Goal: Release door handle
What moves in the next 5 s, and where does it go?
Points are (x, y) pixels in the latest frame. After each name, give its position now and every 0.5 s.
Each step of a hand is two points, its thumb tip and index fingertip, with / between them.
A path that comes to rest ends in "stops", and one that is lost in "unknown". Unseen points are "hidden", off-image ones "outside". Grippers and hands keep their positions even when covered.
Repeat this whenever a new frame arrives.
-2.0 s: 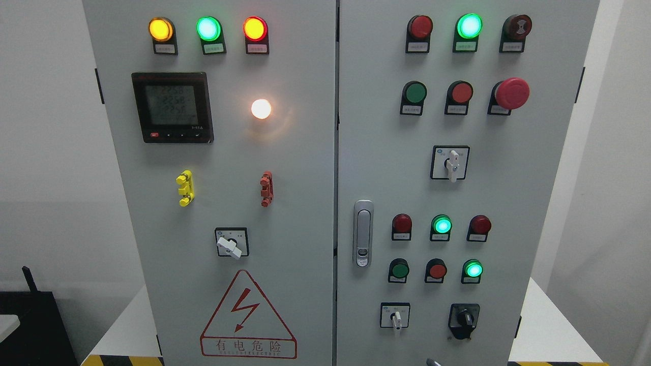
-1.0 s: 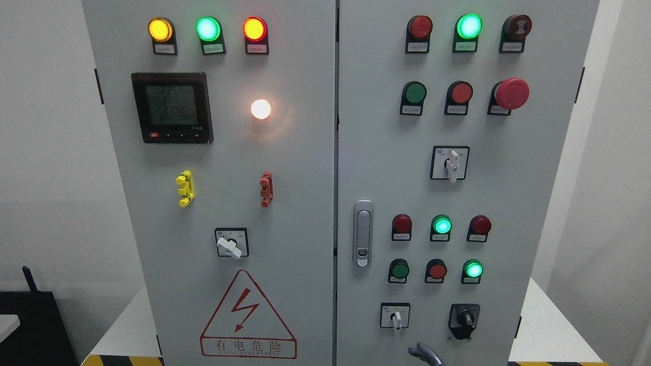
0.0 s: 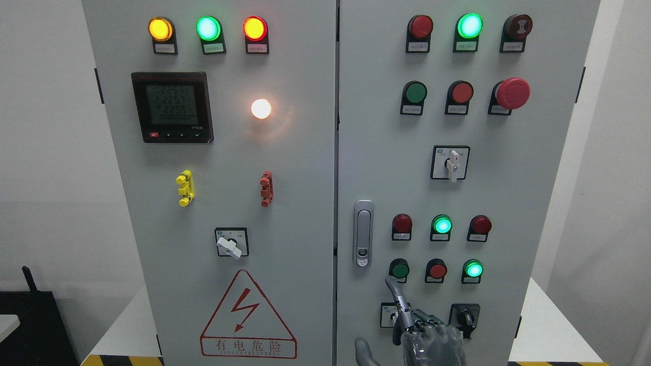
grey robot hand: (359, 340)/(389, 278) (342, 334)/(362, 275) (344, 328)/(362, 270) (342, 322)/(359, 264) stops

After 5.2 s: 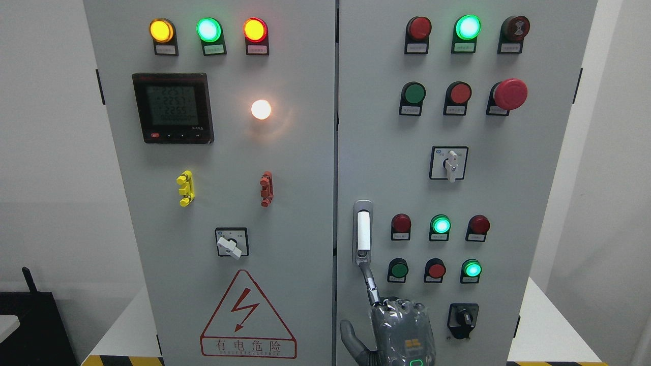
grey robot hand: (345, 321)/(362, 262) (345, 320)/(363, 261) (344, 317)/(363, 260) (343, 316)/(362, 260) (343, 316)/(360, 275) (343, 315)/(365, 298) (343, 316)/(377, 321) (347, 304)/(385, 318) (347, 281)/(384, 297) (343, 262)/(379, 277) (342, 253)/(376, 270)

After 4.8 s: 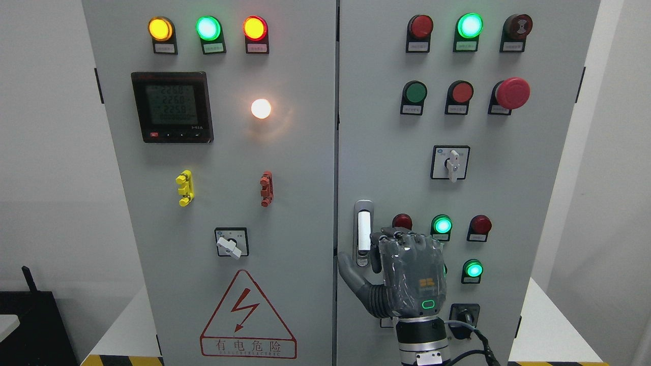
grey robot hand: (342, 254)/(376, 270) (343, 251)/(375, 270) (348, 248)/(377, 269) (350, 248)/(377, 270) (352, 248)/(379, 270) (354, 248)/(381, 270) (357, 247)/(384, 270) (359, 247)/(387, 270) (360, 246)/(388, 270) (363, 246)/(390, 272) (366, 245)/(393, 273)

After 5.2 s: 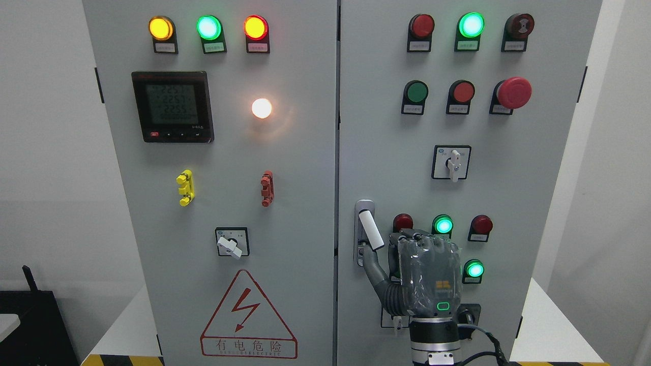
grey robot hand: (367, 245)/(394, 273) (370, 243)/(397, 276) (371, 243)/(397, 276) (372, 242)/(398, 276) (374, 241)/(399, 276) (375, 241)/(401, 274) (377, 240)/(402, 272) (379, 240)/(404, 270) (381, 239)/(406, 268) (384, 239)/(409, 266) (387, 238)/(411, 265)

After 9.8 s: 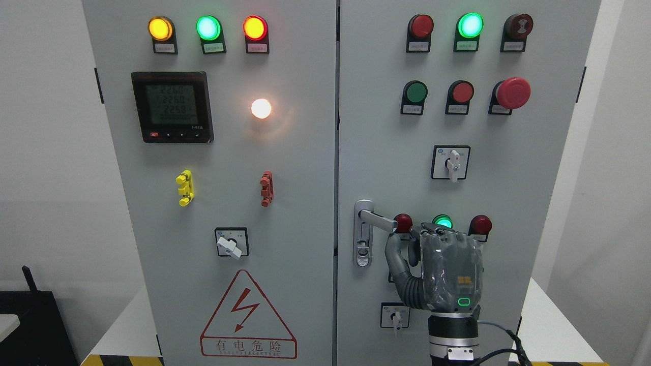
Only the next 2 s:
grey robot hand: (394, 234)/(414, 264) (403, 249)/(423, 279) (415, 270)/(433, 282) (446, 278)/(459, 256) (467, 276)/(494, 227)

